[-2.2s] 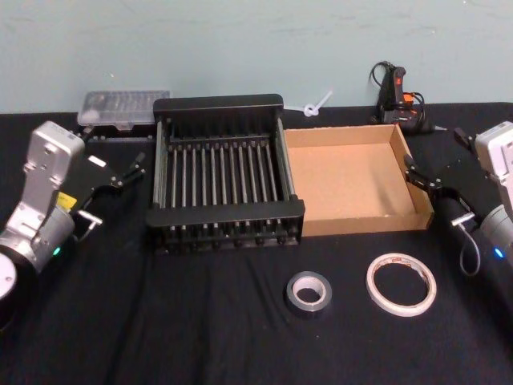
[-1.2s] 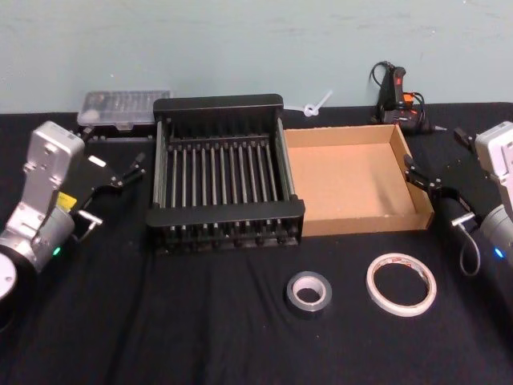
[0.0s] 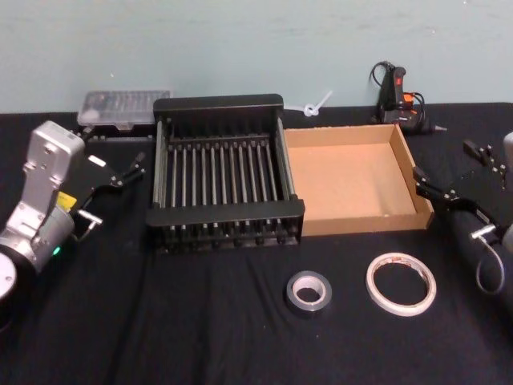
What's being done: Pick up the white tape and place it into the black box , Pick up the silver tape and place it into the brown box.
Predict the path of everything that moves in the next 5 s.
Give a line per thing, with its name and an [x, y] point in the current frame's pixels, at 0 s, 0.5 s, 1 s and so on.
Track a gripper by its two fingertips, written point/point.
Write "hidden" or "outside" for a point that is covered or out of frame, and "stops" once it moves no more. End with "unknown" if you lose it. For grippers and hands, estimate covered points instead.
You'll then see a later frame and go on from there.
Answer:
robot's right gripper: [416, 168]/[463, 145] [417, 216]/[462, 191] [409, 258]/[451, 233] [406, 267]/[447, 244] [404, 267]/[445, 246] [399, 270]/[439, 248] [396, 273]/[435, 251] [395, 275]/[434, 254] [394, 276]/[434, 255] [396, 275]/[431, 256] [404, 270]/[423, 260]

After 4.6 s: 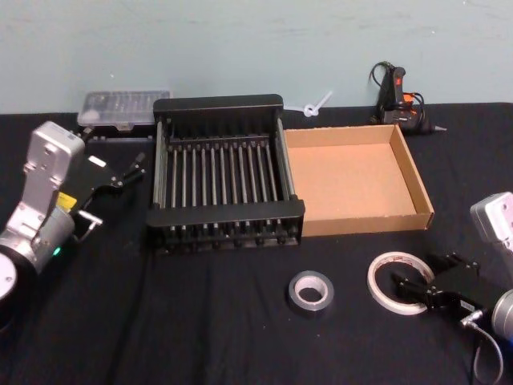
white tape roll: [402, 283] [402, 284] [400, 284] [398, 279] [389, 223] [359, 182] [313, 166] [267, 163] [252, 161] [252, 187] [253, 195]
robot's right gripper: [396, 274]/[430, 256] [407, 269]/[421, 261] [413, 267]/[418, 264] [414, 259]/[419, 257] [410, 203]/[415, 200] [379, 159]/[384, 156] [327, 144]/[332, 141] [276, 140]/[281, 136] [264, 138]/[269, 134] [262, 139]/[270, 132] [252, 146]/[278, 125]

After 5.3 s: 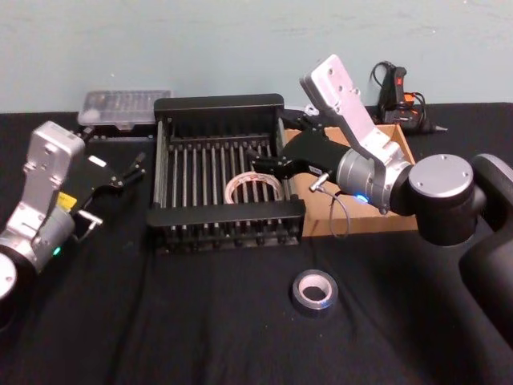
robot's right gripper: [249, 151]/[284, 121] [295, 157]/[333, 126] [324, 222]/[360, 187] [315, 284]/[347, 246] [314, 288]/[345, 252] [313, 285]/[344, 250] [312, 286]/[342, 253] stops

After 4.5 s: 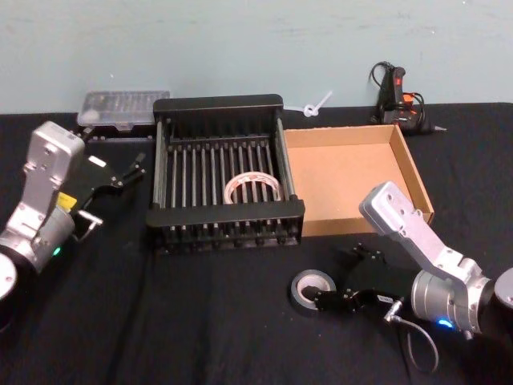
silver tape roll: [313, 293] [313, 293] [313, 293] [314, 292] [318, 291] [320, 289] [322, 285] [333, 255] [357, 210] [369, 188] [371, 184]
robot's right gripper: [309, 289]/[339, 254] [309, 289]/[339, 254] [309, 287]/[339, 252] [311, 282]/[334, 255] [320, 274]/[329, 264] [323, 272]/[328, 266] [324, 268]/[329, 262] [337, 241]/[342, 236] [361, 195]/[367, 190] [381, 164]/[387, 160] [381, 163]/[387, 160]

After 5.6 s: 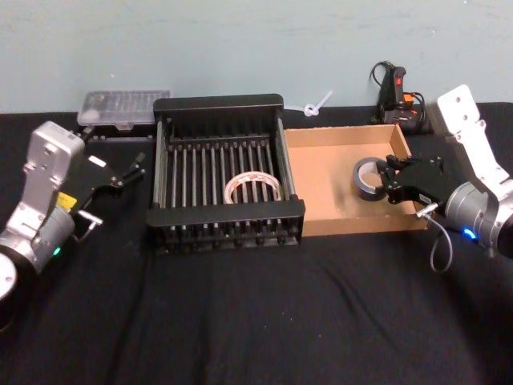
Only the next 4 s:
silver tape roll: [373, 179] [373, 179] [371, 194] stops
robot's right gripper: [380, 164]/[387, 160] [380, 164]/[387, 161] [379, 164]/[387, 160] [368, 169]/[395, 154] [363, 169]/[405, 148] [388, 150]/[436, 130] [398, 162]/[446, 141] stops

